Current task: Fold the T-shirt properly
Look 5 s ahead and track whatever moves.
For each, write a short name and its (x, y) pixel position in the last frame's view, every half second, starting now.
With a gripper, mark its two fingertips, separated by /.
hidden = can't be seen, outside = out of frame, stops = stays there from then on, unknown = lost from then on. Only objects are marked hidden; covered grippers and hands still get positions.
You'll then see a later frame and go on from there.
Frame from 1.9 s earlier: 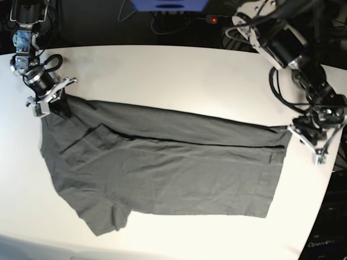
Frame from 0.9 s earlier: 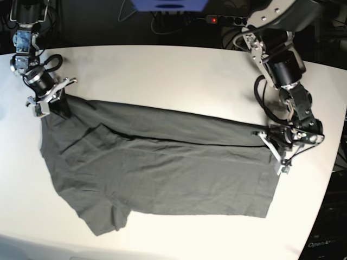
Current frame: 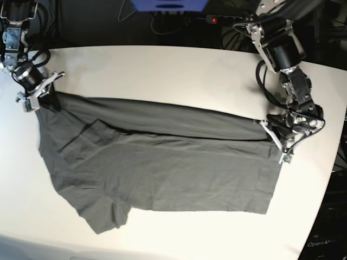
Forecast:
dark grey T-shirt: (147, 157) (147, 156) (145, 150) (146, 146) (146, 140) (145, 131) (146, 126) (146, 121) (146, 120) (145, 121) (147, 119)
robot's left gripper: (268, 128)/(268, 128) (267, 124)/(266, 124) (266, 120)/(265, 120) (261, 108)/(260, 107) (262, 93)/(262, 93) (268, 89)/(267, 89) (270, 81)/(269, 80) (267, 76)/(266, 76) (266, 74)/(265, 74) (265, 84)/(264, 84) (267, 79)/(267, 79)
robot's right gripper: (55, 109)/(55, 109) (51, 103)/(51, 103) (47, 86)/(47, 86) (46, 85)/(46, 85) (45, 81)/(45, 81) (39, 70)/(39, 70) (39, 63)/(38, 64) (42, 59)/(42, 59) stops

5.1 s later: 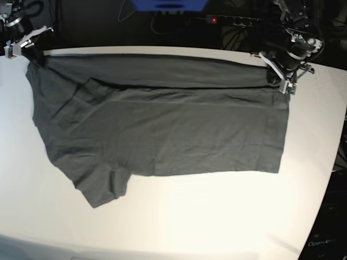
dark grey T-shirt: (147, 118) (149, 117) (151, 114) (153, 110) (154, 109) stops
robot's left gripper: (270, 73)/(269, 73) (274, 70)/(273, 70) (277, 75)/(277, 74) (284, 65)/(283, 65) (286, 74)/(286, 74) (301, 76)/(300, 76) (303, 77)/(302, 77) (303, 77)/(302, 77) (305, 77)/(304, 77) (309, 88)/(304, 87) (323, 137)/(309, 135)
robot's right gripper: (43, 61)/(43, 61) (43, 62)/(43, 62) (43, 62)/(43, 62) (43, 62)/(43, 62) (43, 62)/(43, 62) (43, 62)/(43, 62) (54, 56)/(54, 56) (50, 50)/(49, 50) (44, 56)/(44, 56) (55, 53)/(42, 61) (57, 84)/(35, 95)

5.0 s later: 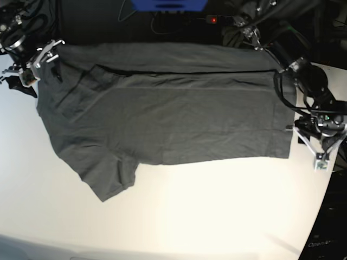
robot's left gripper: (323, 137)/(309, 135) (292, 151)/(280, 151) (289, 157)/(277, 157) (287, 155)/(276, 155) (297, 164)/(285, 163) (292, 156)/(281, 155) (292, 155)/(280, 155) (290, 151)/(279, 151) (278, 157)/(273, 157) (278, 155)/(277, 155) (280, 152)/(279, 152)
robot's right gripper: (57, 84)/(35, 95) (43, 79)/(21, 87) (42, 78)/(20, 86) (41, 78)/(19, 86) (41, 79)/(19, 87) (41, 79)/(19, 87) (43, 78)/(21, 85) (44, 76)/(22, 84) (42, 75)/(19, 81) (33, 84)/(11, 89) (24, 150)/(2, 153)

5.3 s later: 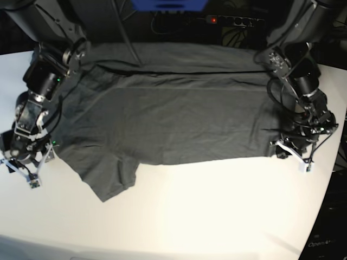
dark grey T-shirt: (153, 107) (153, 107) (153, 107) (153, 107) (153, 107) (153, 107) (151, 106) (150, 102) (149, 98) (149, 93) (150, 87)
robot's left gripper: (280, 151)/(279, 151) (280, 150)/(279, 150) (280, 150)/(279, 150) (280, 150)/(279, 150) (280, 150)/(279, 150) (280, 150)/(279, 150) (280, 149)/(279, 149) (282, 144)/(280, 144) (292, 131)/(291, 131) (284, 130)/(283, 131) (300, 117)/(299, 118)
robot's right gripper: (42, 159)/(22, 163) (59, 167)/(40, 172) (55, 174)/(37, 171) (72, 160)/(55, 156) (68, 157)/(62, 155) (66, 156)/(65, 156) (50, 150)/(49, 150) (53, 154)/(52, 154) (53, 148)/(52, 148) (39, 146)/(38, 146) (40, 136)/(39, 137)

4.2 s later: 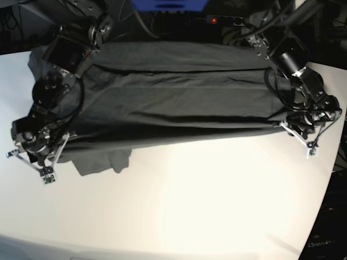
dark grey T-shirt: (149, 96) (150, 91) (150, 85) (151, 80) (150, 77) (149, 76) (149, 75) stops
robot's left gripper: (291, 131)/(290, 131) (290, 123)/(289, 123) (301, 114)/(300, 114) (299, 104)/(298, 104) (297, 108)/(296, 108) (295, 101)/(294, 100) (287, 97)/(285, 97) (284, 96)/(282, 96) (284, 95)/(282, 95) (281, 95)/(280, 94) (277, 94)/(276, 94)
robot's right gripper: (48, 152)/(47, 153) (40, 140)/(38, 140) (40, 136)/(39, 136) (39, 119)/(37, 119) (32, 108)/(31, 108) (34, 96)/(32, 96) (31, 88)/(30, 89) (30, 84)/(29, 85) (28, 78)/(27, 79) (30, 82)/(29, 82) (29, 79)/(28, 80)

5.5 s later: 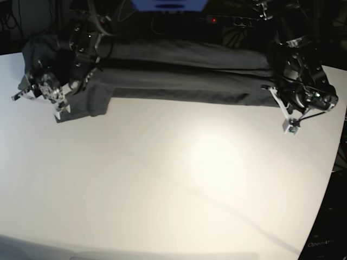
dark grey T-shirt: (147, 73) (147, 72) (147, 72) (147, 72) (147, 72) (147, 73) (147, 75) (146, 81) (145, 95) (144, 109) (144, 111)
robot's left gripper: (277, 95)/(276, 95) (277, 95)/(276, 95) (277, 95)/(276, 95) (278, 95)/(276, 94) (278, 95)/(277, 94) (278, 95)/(276, 95) (277, 96)/(276, 96) (272, 102)/(271, 102) (256, 123)/(255, 122) (265, 123)/(264, 122) (269, 123)/(268, 123)
robot's right gripper: (37, 76)/(35, 77) (34, 66)/(33, 67) (48, 67)/(46, 67) (43, 56)/(42, 56) (60, 51)/(58, 52) (61, 50)/(59, 51) (61, 51)/(60, 52) (63, 69)/(62, 69) (70, 96)/(69, 96) (61, 115)/(60, 115) (47, 129)/(46, 129)

